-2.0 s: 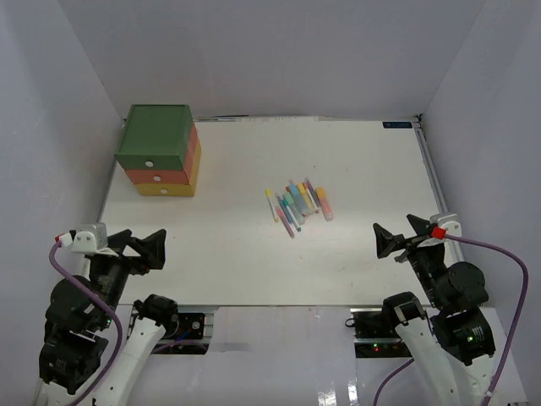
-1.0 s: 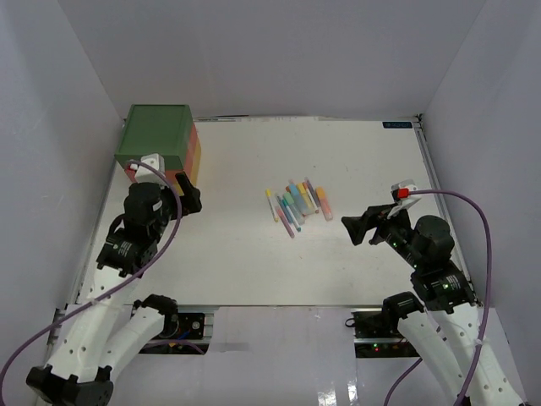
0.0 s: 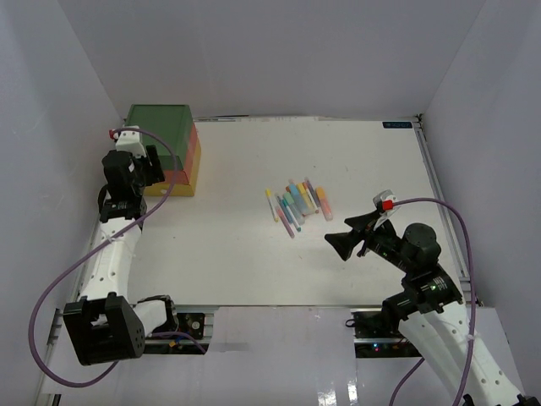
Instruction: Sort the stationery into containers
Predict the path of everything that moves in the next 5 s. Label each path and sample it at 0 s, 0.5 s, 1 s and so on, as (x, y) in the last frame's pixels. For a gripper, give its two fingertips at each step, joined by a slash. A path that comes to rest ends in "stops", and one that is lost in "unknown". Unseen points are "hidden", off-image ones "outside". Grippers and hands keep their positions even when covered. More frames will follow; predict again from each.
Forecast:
robot's left gripper: (136, 164)/(158, 162) (142, 169)/(162, 167) (142, 168)/(161, 167) (145, 162)/(162, 162) (149, 161)/(158, 162) (151, 163)/(156, 162) (150, 176)/(162, 176) (145, 165)/(159, 164) (146, 163)/(159, 162) (150, 163)/(159, 162) (151, 164)/(158, 163)

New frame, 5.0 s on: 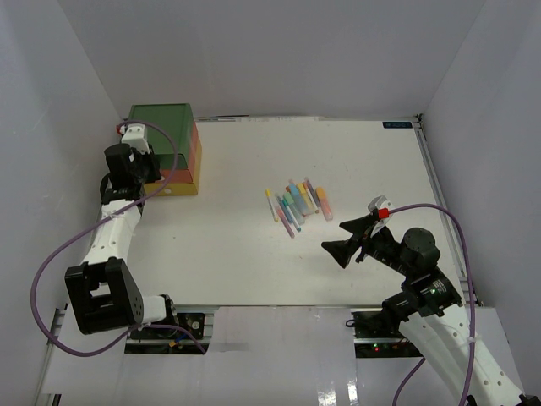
green drawer: (156, 147) (156, 160) (155, 167) stops
orange highlighter: (325, 204) (325, 204) (325, 204) (325, 204) (325, 204) (325, 204) (325, 204) (326, 203) (313, 198) (287, 189) (286, 185)
robot's left gripper: (151, 164)/(158, 163) (150, 176)/(157, 176) (151, 187)/(157, 187) (148, 196)/(166, 193) (142, 181)/(171, 176) (166, 188)/(194, 192) (174, 196)/(201, 201) (177, 198)/(203, 201) (191, 196)/(212, 194) (229, 189)/(246, 182) (268, 188)/(286, 183)
robot's right gripper: (322, 242)/(339, 224) (322, 242)/(339, 224) (321, 243)/(338, 224) (321, 242)/(338, 224) (317, 224)/(339, 213) (317, 209)/(337, 203) (325, 217)/(339, 214) (327, 214)/(337, 211) (328, 207)/(335, 205) (291, 209)/(297, 206) (286, 207)/(292, 204)

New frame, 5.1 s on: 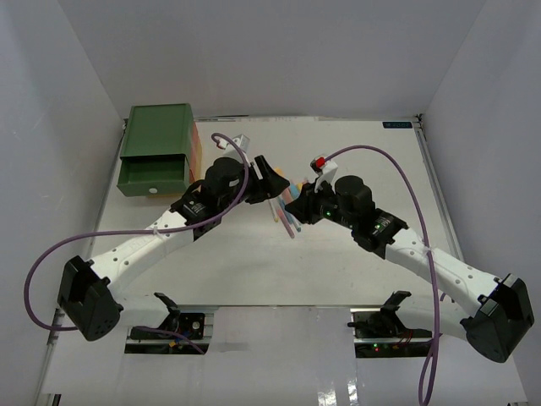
orange highlighter: (286, 184) (286, 183) (266, 177) (177, 150) hidden hidden hidden hidden hidden hidden hidden
robot's left gripper: (271, 186)/(288, 182) (284, 184)/(288, 183) (263, 175)/(267, 173) (166, 144)/(170, 140) (148, 160)/(150, 155) (147, 172)/(154, 155) (143, 166)/(156, 143) (163, 180)/(185, 169) (173, 204)/(197, 200) (174, 206)/(199, 202) (177, 208)/(201, 204)
robot's right gripper: (286, 206)/(291, 203) (286, 205)/(291, 202) (282, 211)/(304, 199) (295, 226)/(316, 214) (302, 230)/(324, 218) (303, 232)/(325, 220) (305, 233)/(328, 221) (302, 218)/(325, 208) (293, 206)/(311, 199) (294, 209)/(308, 203) (299, 206)/(304, 204)

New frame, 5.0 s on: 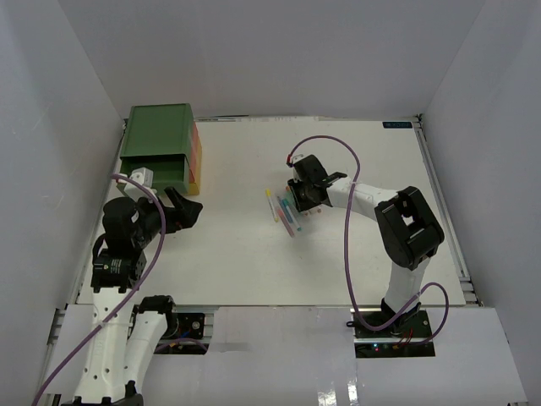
blue highlighter: hidden (298, 189) (274, 194) (276, 192) (280, 192) (274, 190) (193, 152) (153, 153) (157, 166) (165, 179) (165, 179)
robot's left gripper: (177, 208)/(200, 204) (189, 209)/(209, 204) (232, 203)/(249, 195) (264, 194)/(283, 187) (279, 194)/(284, 192) (272, 190)/(277, 189) (192, 149)/(196, 145) (146, 151)/(149, 146) (152, 171)/(159, 158) (140, 163)/(158, 141) (164, 192)/(187, 184)
robot's right gripper: (298, 207)/(304, 204) (299, 199)/(305, 197) (278, 207)/(283, 203) (277, 208)/(282, 204) (280, 208)/(285, 205) (279, 212)/(298, 201) (295, 225)/(317, 212) (300, 232)/(322, 219) (302, 234)/(324, 221) (303, 233)/(326, 221) (297, 220)/(312, 212)

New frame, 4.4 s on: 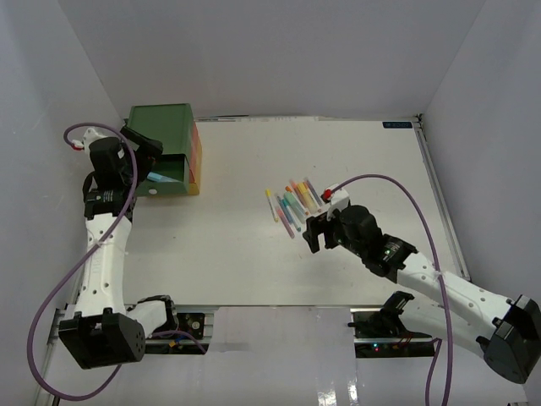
green highlighter: (294, 208) (294, 208) (294, 208) (294, 208) (294, 208) (294, 206) (294, 190) (287, 185) (284, 186) (281, 186) (220, 171)
robot's left gripper: (142, 166)/(158, 143) (159, 186)/(182, 176) (178, 205)/(202, 202) (180, 206)/(204, 203) (184, 210)/(206, 207) (189, 211)/(210, 208) (199, 210)/(217, 203) (239, 191)/(257, 184) (273, 185)/(291, 179) (284, 184)/(289, 182) (227, 156)/(231, 153)
robot's right gripper: (303, 234)/(326, 221) (298, 222)/(314, 213) (292, 209)/(302, 203) (294, 209)/(302, 205) (294, 210)/(301, 206) (295, 211)/(301, 207) (297, 198)/(304, 194) (287, 194)/(293, 191) (285, 199)/(290, 196) (283, 200)/(292, 195) (288, 208)/(312, 194)

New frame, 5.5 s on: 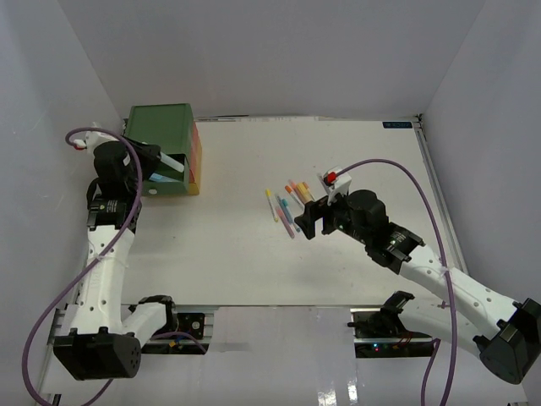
green highlighter: (163, 157) (154, 161) (162, 174) stops
yellow highlighter: (306, 197) (306, 197) (306, 197) (306, 197) (306, 197) (306, 197) (306, 197) (306, 197) (306, 197) (297, 190) (286, 180)
robot's left gripper: (153, 151)/(156, 146) (140, 155)/(144, 148) (132, 165)/(146, 145) (139, 167)/(162, 152) (179, 192)/(204, 190) (181, 193)/(206, 193) (182, 194)/(207, 194) (185, 195)/(209, 194) (191, 197)/(213, 195) (202, 192)/(221, 189) (252, 184)/(271, 181)
robot's right gripper: (295, 218)/(319, 204) (299, 220)/(323, 207) (303, 219)/(327, 206) (313, 205)/(334, 196) (309, 200)/(323, 194) (307, 201)/(316, 197) (307, 202)/(314, 199) (306, 203)/(313, 200) (306, 202)/(312, 200) (301, 188)/(307, 185) (288, 191)/(294, 187)

